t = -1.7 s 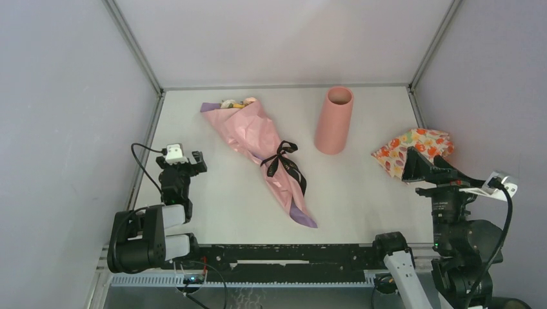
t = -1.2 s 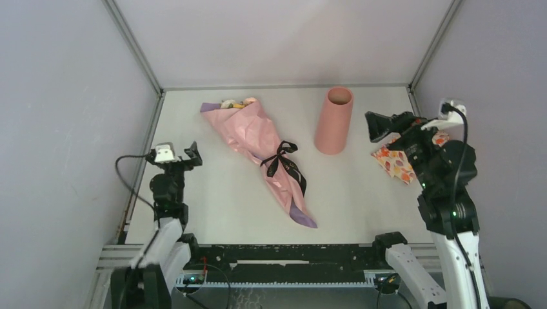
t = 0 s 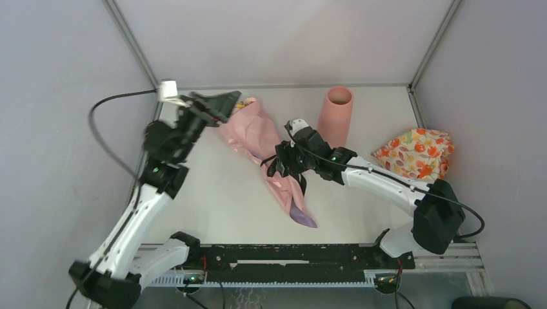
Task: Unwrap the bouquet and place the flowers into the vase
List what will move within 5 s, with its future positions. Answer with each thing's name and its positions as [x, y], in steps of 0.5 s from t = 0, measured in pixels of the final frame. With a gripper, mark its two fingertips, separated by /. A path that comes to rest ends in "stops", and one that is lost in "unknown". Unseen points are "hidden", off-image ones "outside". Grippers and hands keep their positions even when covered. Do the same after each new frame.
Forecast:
pink and purple wrapping paper: [261, 151] [261, 151] [261, 151] [261, 151] [267, 157] stops
black ribbon: [285, 163] [285, 163] [285, 163] [285, 163] [284, 161] [282, 161] [282, 159] [281, 151] [286, 142] [289, 141] [282, 133]
robot's left gripper: [228, 94]/[238, 91] [246, 146]/[261, 142] [242, 153]/[257, 149] [243, 155]/[259, 152] [250, 154]/[265, 151] [249, 161]/[264, 159] [249, 160]/[264, 157] [249, 159]/[264, 157] [251, 159]/[265, 156] [250, 151]/[266, 150] [263, 163]/[278, 165]
robot's right gripper: [277, 168]/[295, 161] [279, 173]/[293, 168] [287, 168]/[289, 167] [288, 166]/[288, 166] [284, 157]/[284, 157] [279, 145]/[279, 145] [277, 129]/[277, 129] [285, 105]/[285, 105] [300, 90]/[300, 90] [305, 89]/[305, 89] [278, 76]/[278, 76]

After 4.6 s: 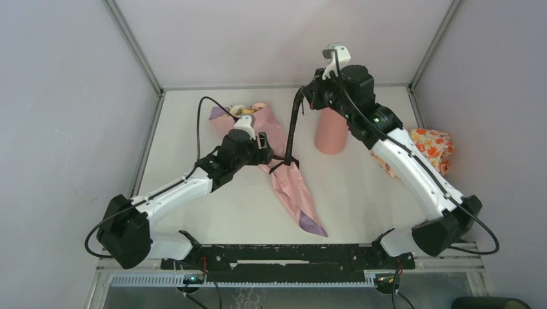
black ribbon: [289, 141] [279, 130] [264, 144] [261, 152] [262, 154] [262, 154] [261, 154] [266, 155] [277, 156] [281, 153] [287, 151]
robot's left gripper: [256, 151]/[272, 151] [262, 164]/[277, 167] [267, 165]/[282, 168] [265, 167]/[281, 170] [262, 162]/[278, 164] [260, 162]/[276, 164] [260, 163]/[276, 165] [249, 163]/[265, 163] [243, 159]/[259, 157] stops
robot's right gripper: [302, 89]/[302, 89] [267, 67]/[267, 67] [237, 87]/[243, 83] [268, 117]/[279, 113] [285, 149]/[294, 147] [287, 155]/[291, 154] [288, 159]/[288, 159] [288, 155]/[288, 155] [286, 154]/[286, 154] [290, 144]/[290, 144] [317, 126]/[317, 126]

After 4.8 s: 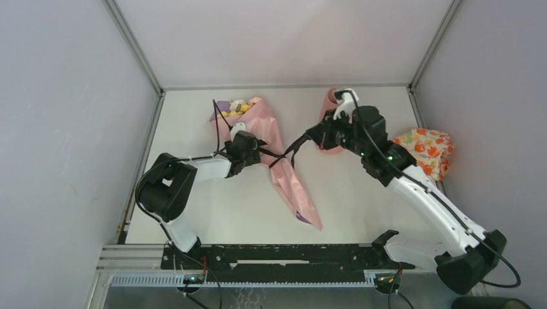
black ribbon: [284, 151] [296, 149] [298, 152] [299, 152] [293, 171] [291, 178] [291, 178] [291, 174] [286, 169] [270, 168] [264, 172]
robot's left gripper: [241, 159]/[255, 156] [246, 158]/[259, 156] [276, 162]/[281, 164] [284, 173]/[290, 177] [286, 159]/[293, 164] [279, 158]/[288, 162] [281, 160]/[288, 164] [279, 156]/[279, 156] [263, 147]/[263, 147] [234, 144]/[234, 144] [206, 138]/[208, 137]
robot's right gripper: [307, 131]/[307, 131] [323, 125]/[323, 125] [320, 120]/[320, 120] [320, 118]/[320, 118] [318, 118]/[318, 118] [316, 119]/[316, 119] [313, 121]/[313, 121] [309, 124]/[309, 124] [290, 138]/[300, 136] [279, 147]/[288, 146] [262, 145]/[271, 143]

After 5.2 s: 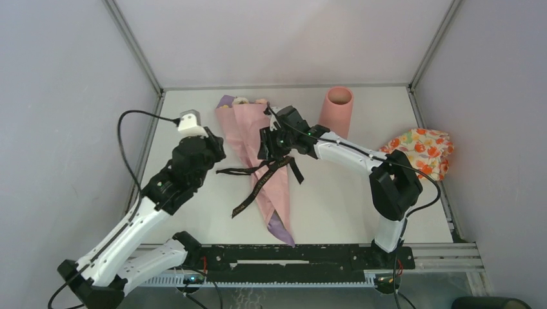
black ribbon: [263, 175] [266, 175] [269, 175] [269, 175] [269, 175] [269, 176] [269, 176] [269, 170] [255, 160] [235, 170] [226, 186]
robot's left gripper: [218, 139]/[221, 138] [247, 158]/[254, 158] [266, 165]/[273, 167] [265, 169]/[271, 171] [262, 160]/[270, 162] [265, 167]/[272, 170] [264, 169]/[264, 169] [253, 154]/[253, 154] [222, 136]/[222, 136] [166, 147]/[167, 146] [159, 162]/[171, 146]
robot's right gripper: [259, 156]/[268, 153] [270, 162]/[280, 159] [278, 157]/[288, 155] [279, 157]/[289, 155] [278, 157]/[288, 155] [278, 157]/[288, 155] [278, 157]/[288, 154] [277, 157]/[287, 155] [282, 157]/[291, 155] [297, 153]/[307, 152] [287, 148]/[299, 145]

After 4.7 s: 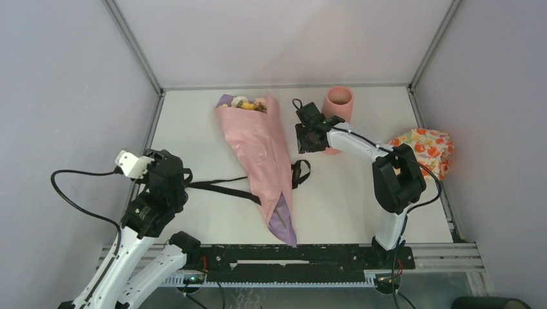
pink and purple wrapping paper: [262, 158] [262, 158] [267, 158] [274, 158] [275, 158] [275, 158] [275, 158] [274, 158] [261, 162] [257, 163] [256, 164]
robot's left gripper: [156, 161]/[163, 150] [170, 158]/[182, 145] [197, 154]/[210, 145] [249, 158]/[266, 158] [267, 156]/[283, 161] [273, 153]/[289, 160] [279, 158]/[279, 158] [247, 159]/[247, 159] [213, 178]/[213, 178] [198, 180]/[205, 175] [180, 154]/[193, 143]
robot's right gripper: [301, 151]/[312, 150] [270, 152]/[281, 147] [285, 160]/[295, 156] [296, 167]/[306, 164] [318, 155]/[330, 155] [320, 151]/[333, 152] [317, 151]/[329, 152] [294, 152]/[305, 150] [260, 168]/[268, 165] [279, 173]/[288, 171] [278, 172]/[286, 169]

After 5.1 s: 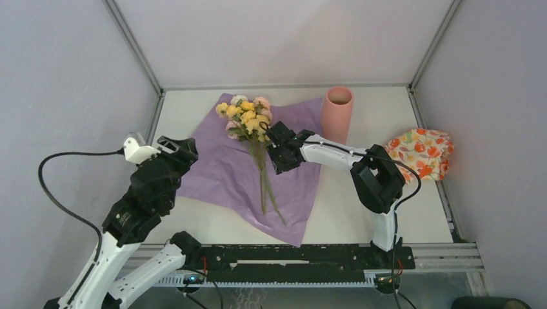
single pink flower stem: [250, 157] [250, 157] [250, 157] [250, 157] [249, 156] [249, 155] [249, 155] [249, 155] [243, 158] [228, 160] [220, 160]
robot's left gripper: [179, 151]/[192, 139] [208, 145]/[223, 139] [207, 154]/[222, 148] [211, 155]/[225, 149] [217, 156]/[230, 149] [215, 158]/[229, 151] [208, 160]/[223, 154] [208, 161]/[223, 154] [208, 161]/[223, 154] [208, 161]/[223, 154] [214, 158]/[229, 152]
robot's right gripper: [277, 173]/[286, 170] [259, 180]/[267, 177] [268, 182]/[276, 179] [274, 184]/[276, 184] [275, 177]/[275, 177] [277, 168]/[280, 167] [268, 183]/[272, 181] [269, 190]/[272, 188] [269, 191]/[269, 191] [253, 185]/[253, 185] [250, 177]/[250, 177]

